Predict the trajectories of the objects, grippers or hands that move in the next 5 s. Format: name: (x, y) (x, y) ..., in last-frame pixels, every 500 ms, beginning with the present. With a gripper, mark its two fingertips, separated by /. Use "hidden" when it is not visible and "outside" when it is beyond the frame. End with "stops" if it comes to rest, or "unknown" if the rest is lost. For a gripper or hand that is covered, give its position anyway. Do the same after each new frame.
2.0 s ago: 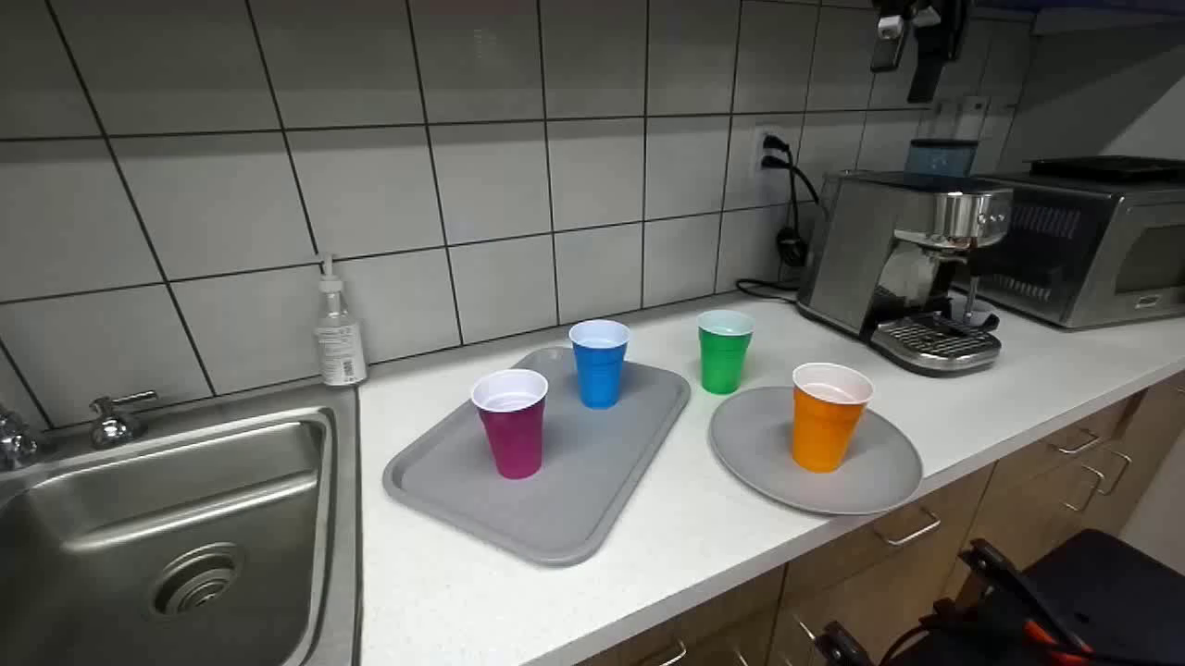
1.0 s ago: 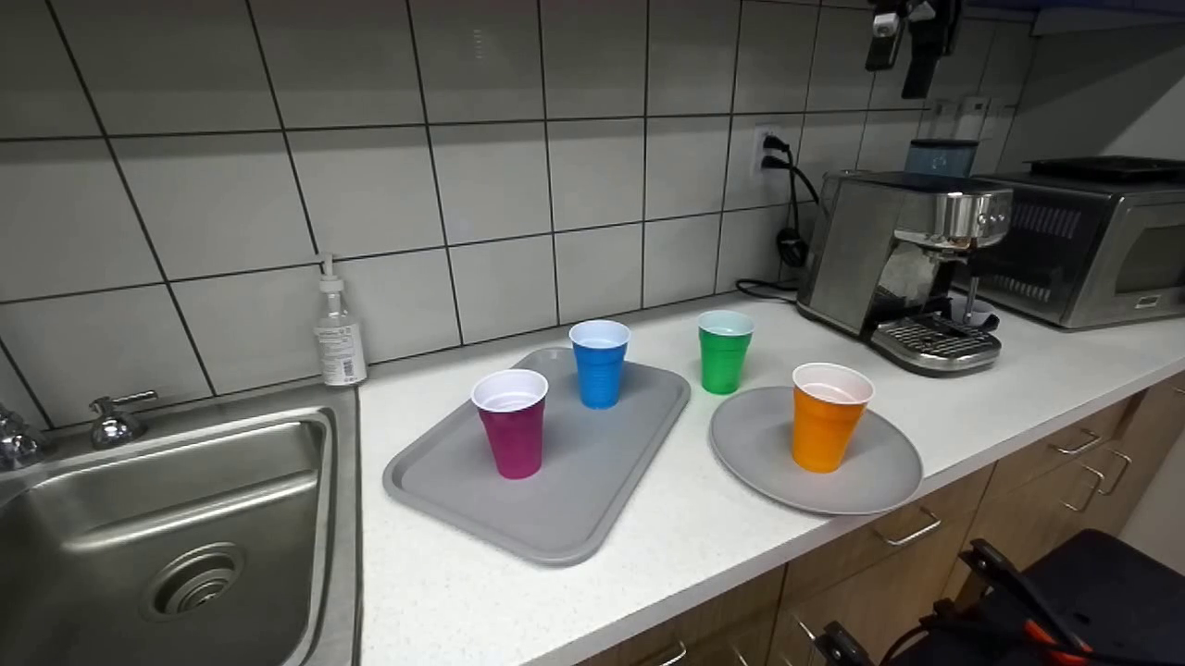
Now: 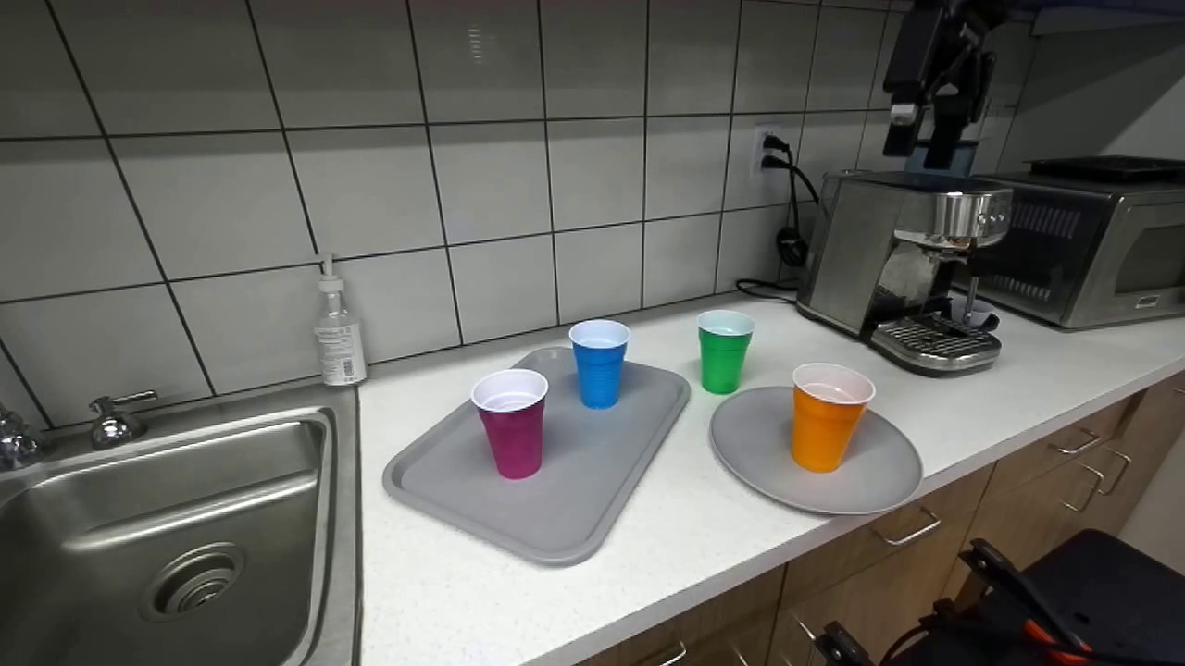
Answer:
gripper: (933, 167)/(902, 157) (935, 209)/(894, 210) (919, 251)/(871, 260) (886, 287)/(837, 299) (846, 313)/(799, 329) (830, 332)/(784, 350) (830, 332)/(784, 350) (830, 340)/(783, 359) (823, 358)/(775, 378) (825, 380)/(774, 402) (829, 384)/(778, 407)

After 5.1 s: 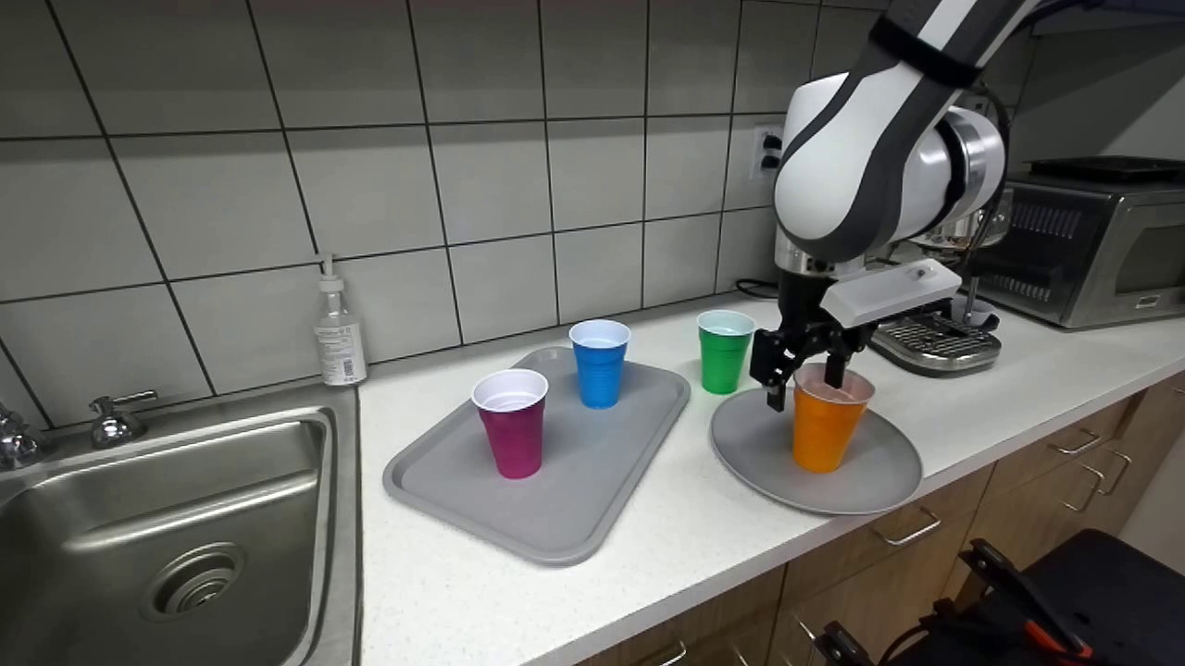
orange plastic cup: (828, 416) (828, 418) (826, 404) (825, 389) (824, 374) (810, 335) (795, 299) (775, 284) (753, 280) (739, 284) (734, 289)
gripper: (829, 384)/(779, 408) (819, 397)/(796, 407) (810, 403)/(807, 404) (809, 395)/(807, 396) (802, 362)/(800, 363) (793, 324)/(790, 325) (774, 287)/(772, 288) (753, 271)/(751, 272) (732, 269)/(729, 270) (716, 273)/(714, 274) (712, 280)/(710, 280)

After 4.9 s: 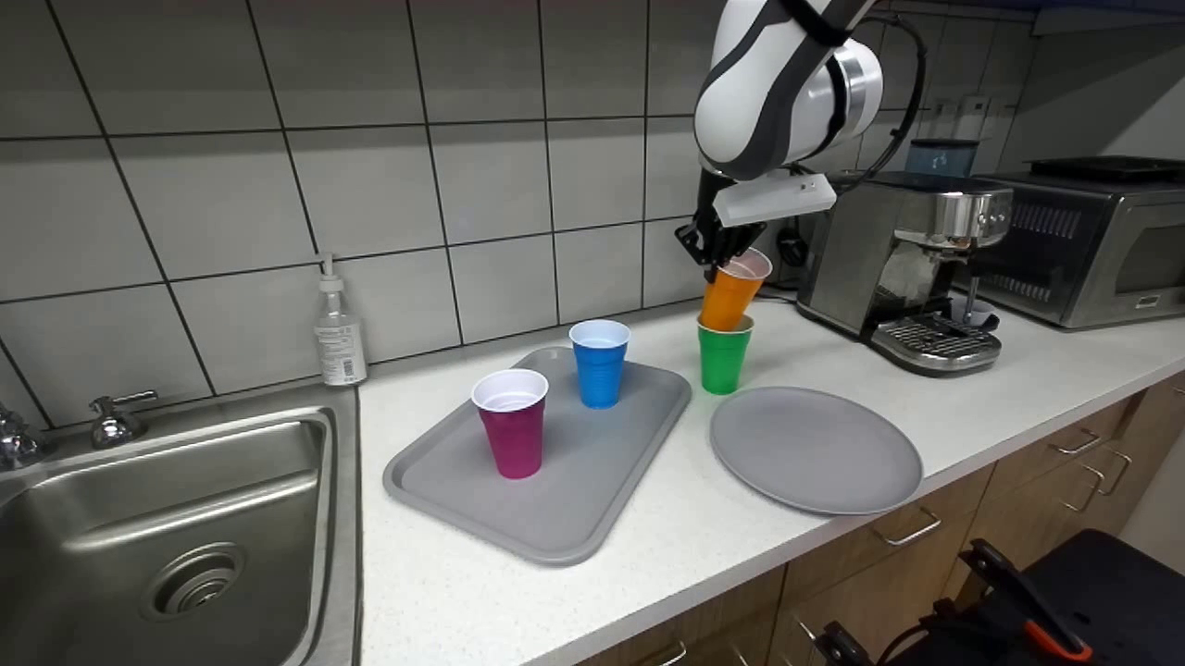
orange plastic cup: (733, 289) (736, 292) (739, 296) (742, 303) (736, 315) (732, 320) (728, 323) (729, 328) stops
gripper: (712, 279)/(710, 280) (713, 282)/(710, 282) (718, 289)/(716, 289) (721, 297)/(718, 297) (713, 307)/(711, 308) (708, 314)/(706, 314) stops

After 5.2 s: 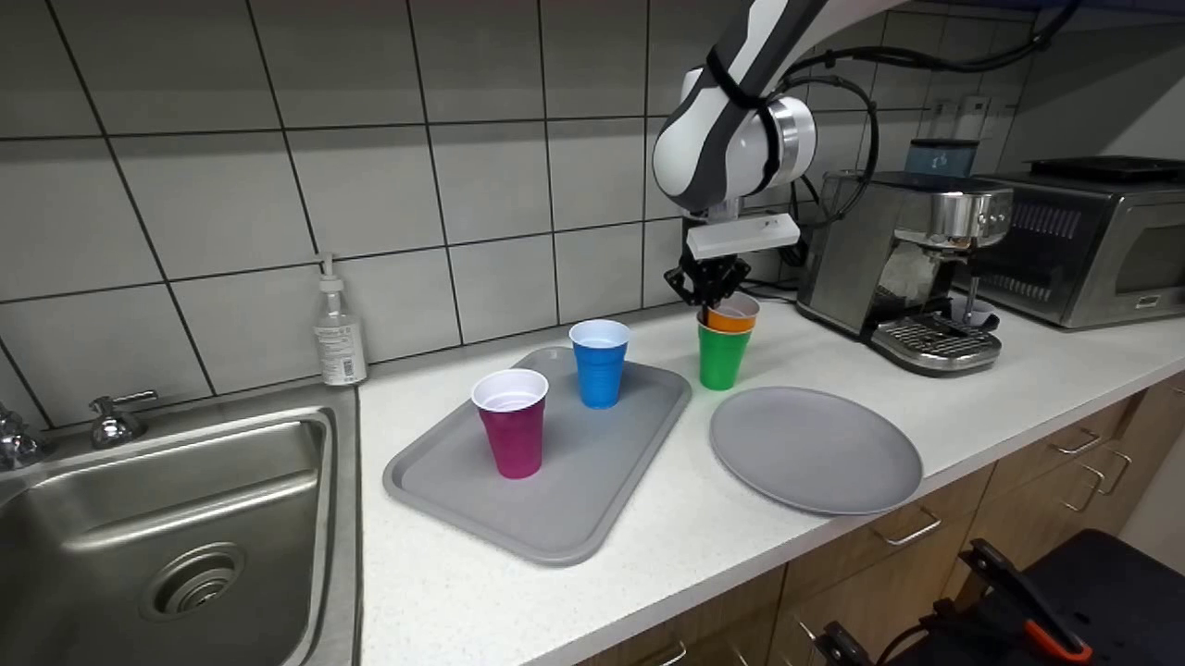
gripper: (707, 322)/(704, 323) (707, 322)/(704, 323) (707, 322)/(704, 323) (721, 319)/(693, 326) (734, 313)/(684, 326) (734, 312)/(684, 325) (731, 294)/(681, 308) (731, 295)/(681, 308) (731, 296)/(682, 309) (726, 298)/(675, 310) (703, 305)/(649, 313)

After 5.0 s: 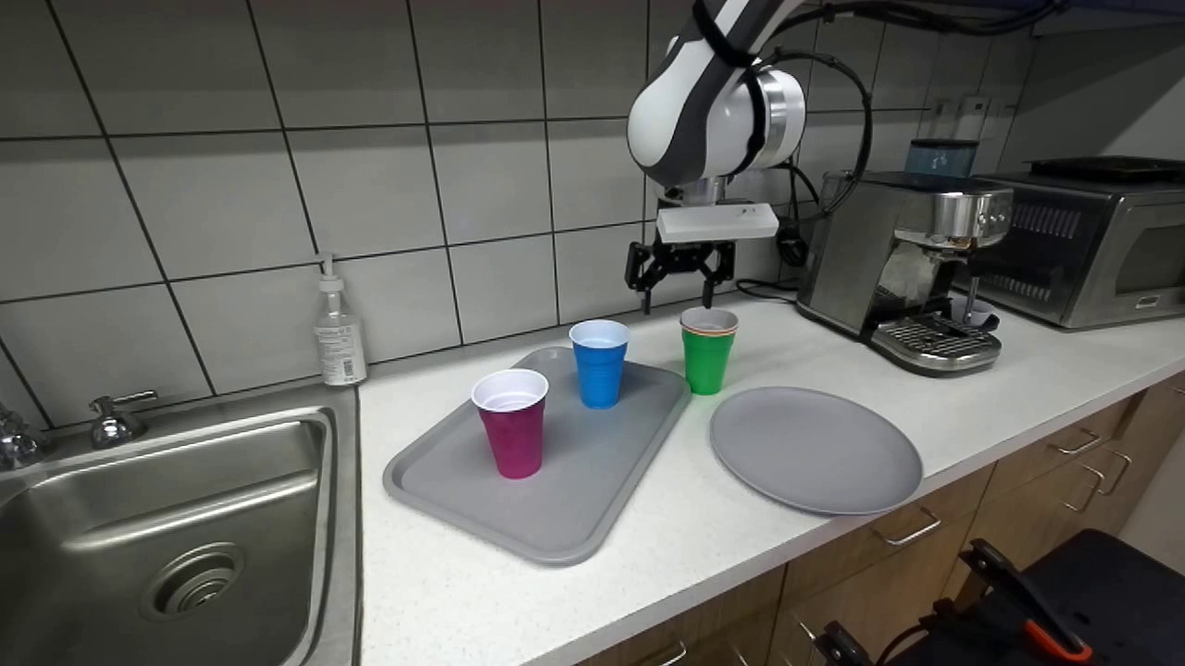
blue plastic cup: (598, 363) (598, 363) (598, 363) (598, 363) (598, 363) (598, 363) (597, 362) (595, 358) (596, 344) (615, 327) (635, 313)
gripper: (703, 305)/(649, 313) (680, 318)/(622, 323) (676, 329)/(616, 330) (670, 332)/(611, 331) (660, 339)/(602, 337) (643, 349)/(601, 347) (626, 351)/(619, 351) (622, 350)/(619, 350) (625, 332)/(622, 332) (644, 316)/(641, 316) (666, 303)/(664, 303)

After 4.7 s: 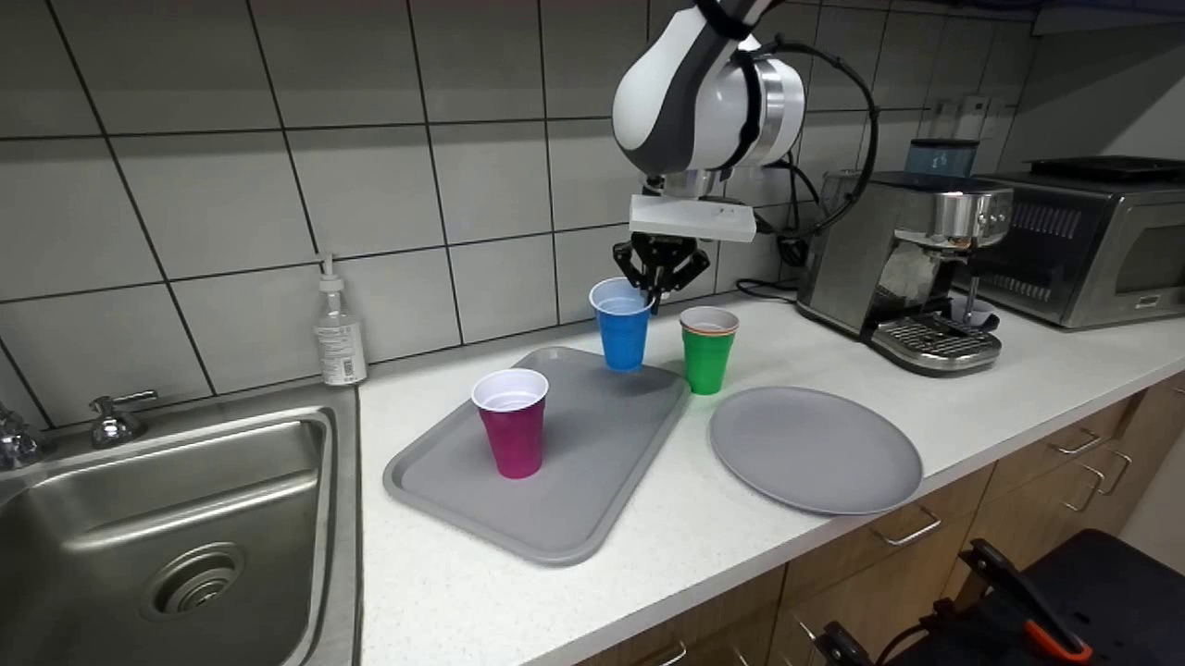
blue plastic cup: (622, 322) (642, 308) (659, 289) (678, 281) (695, 272) (705, 268) (711, 267) (714, 269) (710, 279) (709, 286) (706, 292)
gripper: (652, 312)/(649, 311) (672, 297)/(670, 297) (692, 278)/(689, 278) (709, 266)/(706, 266) (729, 261)/(726, 261) (740, 256)/(737, 255) (747, 254)/(744, 254) (745, 260)/(742, 260) (741, 270)/(738, 270) (740, 277)/(737, 276) (738, 282)/(735, 281)

